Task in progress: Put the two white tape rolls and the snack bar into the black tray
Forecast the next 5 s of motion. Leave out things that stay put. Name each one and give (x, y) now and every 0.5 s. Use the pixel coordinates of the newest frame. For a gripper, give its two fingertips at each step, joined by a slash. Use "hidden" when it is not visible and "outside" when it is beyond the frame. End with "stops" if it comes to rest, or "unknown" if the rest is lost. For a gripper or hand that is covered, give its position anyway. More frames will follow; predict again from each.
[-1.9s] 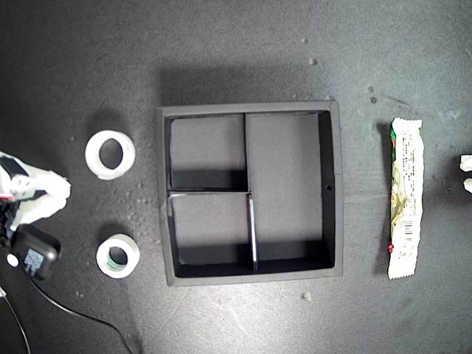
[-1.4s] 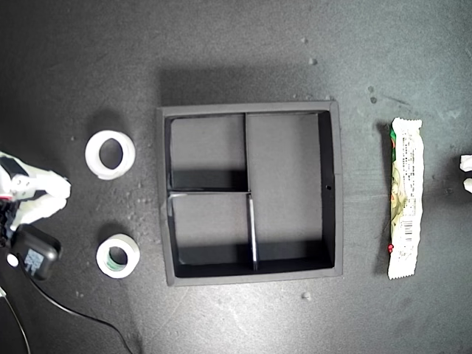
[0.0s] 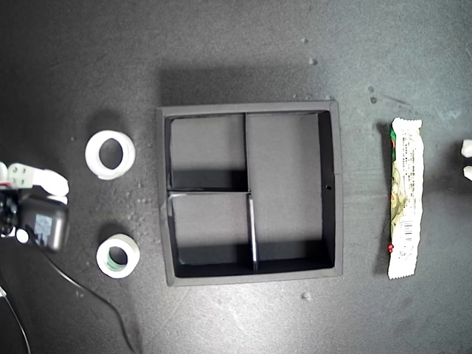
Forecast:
large white tape roll: (110, 155) (110, 155) (110, 155) (110, 155) (110, 155) (110, 155) (106, 156) (100, 158) (120, 162) (148, 170) (175, 168)
wrapped snack bar: (406, 198) (406, 198) (406, 198) (406, 198) (406, 198) (406, 198) (407, 198) (408, 198) (407, 199) (401, 233) (344, 262)
left gripper: (68, 188)/(66, 201) (74, 197)/(71, 210) (65, 196)/(62, 211) (62, 186)/(57, 204) (82, 170)/(72, 194) (102, 154)/(86, 185) (104, 154)/(90, 182) (102, 158)/(90, 181) (124, 165)/(113, 186) (153, 175)/(142, 193) (184, 174)/(173, 191)
right gripper: (462, 150)/(464, 171) (459, 160)/(460, 172) (457, 164)/(457, 175) (452, 174)/(455, 185) (432, 192)/(446, 201) (413, 211)/(437, 217) (402, 201)/(429, 207) (394, 184)/(421, 191) (388, 186)/(414, 194) (377, 234)/(405, 239) (318, 271)/(351, 272)

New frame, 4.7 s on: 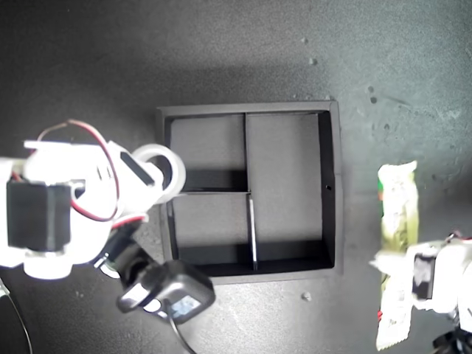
large white tape roll: (156, 174) (188, 164) hidden hidden (192, 167) stops
small white tape roll: (118, 256) (118, 256) (118, 256) (118, 256) (118, 256) (117, 254) (114, 251) (111, 247) (137, 241) (164, 235) (191, 229)
wrapped snack bar: (398, 255) (309, 266) (302, 239) (286, 214) (268, 200) stops
left gripper: (162, 179)/(152, 195) (198, 170)/(187, 187) (205, 168)/(187, 186) (183, 172)/(168, 189) (136, 218)/(135, 231) (122, 270)/(125, 280) (116, 258)/(122, 271) (111, 246)/(118, 262) (138, 239)/(145, 256) (165, 232)/(172, 251) (192, 225)/(199, 245)
right gripper: (371, 262)/(401, 264) (282, 277)/(317, 278) (275, 258)/(314, 260) (289, 239)/(319, 239) (319, 227)/(329, 223) outside outside outside outside outside (451, 157)/(451, 170)

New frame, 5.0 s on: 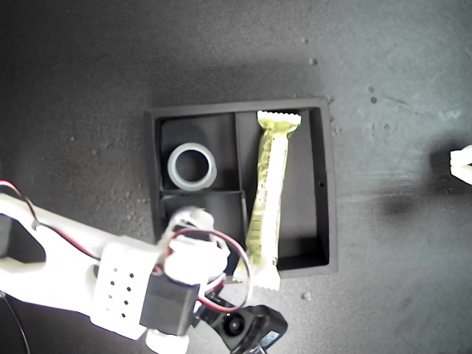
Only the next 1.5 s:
left gripper: (192, 225)/(199, 245) (159, 222)/(159, 236) (44, 181)/(41, 195) (55, 182)/(52, 195)
right gripper: (451, 157)/(451, 170) (456, 152)/(456, 164) (464, 159)/(465, 172) (464, 159)/(465, 172)

